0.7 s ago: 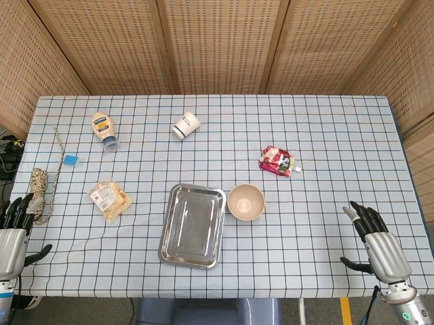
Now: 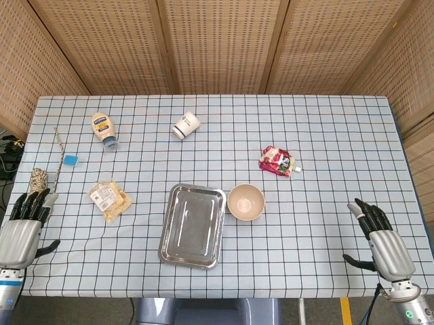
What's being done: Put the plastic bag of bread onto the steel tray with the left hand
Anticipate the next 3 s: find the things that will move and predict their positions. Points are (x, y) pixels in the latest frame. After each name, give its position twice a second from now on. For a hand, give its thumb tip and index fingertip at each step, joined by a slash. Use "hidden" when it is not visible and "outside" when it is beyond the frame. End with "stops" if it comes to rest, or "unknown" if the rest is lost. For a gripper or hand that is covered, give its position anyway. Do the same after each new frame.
plastic bag of bread: (110, 200) (110, 200) (110, 200) (116, 200) (139, 204) (188, 226) (196, 231)
left robot hand: (59, 241)/(57, 194) (77, 225)/(91, 181) (96, 219)/(115, 182) (110, 216)/(128, 185) (133, 216)/(149, 190) (172, 231)/(196, 203) (151, 226)/(170, 188)
right robot hand: (344, 255)/(348, 204) (346, 253)/(351, 202) (349, 249)/(356, 199) (351, 247)/(359, 197) (351, 247)/(359, 197) (356, 245)/(367, 195) (355, 247)/(365, 196)

